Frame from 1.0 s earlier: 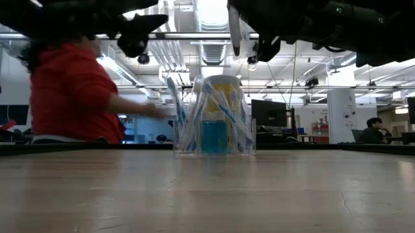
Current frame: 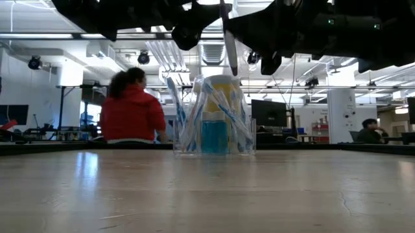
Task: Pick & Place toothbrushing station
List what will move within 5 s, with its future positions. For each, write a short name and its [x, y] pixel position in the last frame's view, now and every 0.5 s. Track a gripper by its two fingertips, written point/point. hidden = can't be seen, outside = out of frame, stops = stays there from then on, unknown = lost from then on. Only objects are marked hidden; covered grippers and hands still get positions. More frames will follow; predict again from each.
gray toothbrush in clear wrapper: [230, 31] [230, 32] [217, 23] [226, 54] [236, 86] [243, 105] [243, 97] [240, 99] [247, 106] stops
robot's left gripper: [229, 5]/outside [237, 7]/[237, 4] [224, 1]/outside [218, 39]/[219, 38] [240, 80]/[241, 79] [246, 105]/[247, 105] [244, 93]/[252, 88] [239, 94]/[247, 89] [249, 94]/[255, 89] [249, 73]/[253, 66] [211, 19]/[209, 8]
robot's right gripper: [225, 27]/[225, 28] [224, 30]/[224, 31] [231, 22]/[231, 34] [276, 29]/[275, 32] [281, 35]/[281, 35] [283, 32]/[283, 32] [282, 27]/[282, 27] [282, 27]/[282, 27] [282, 25]/[282, 26] stops

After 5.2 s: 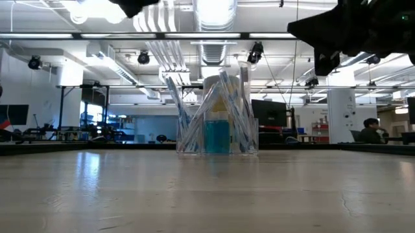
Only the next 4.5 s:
robot's left gripper: [164, 1]/outside [113, 2]/[113, 1] [99, 16]/[99, 16] [100, 53]/[100, 53] [101, 63]/[99, 61] stops
robot's right gripper: [287, 27]/[287, 28] [307, 28]/[307, 28] [333, 25]/[333, 25] [327, 51]/[327, 51] [328, 47]/[328, 47] stops

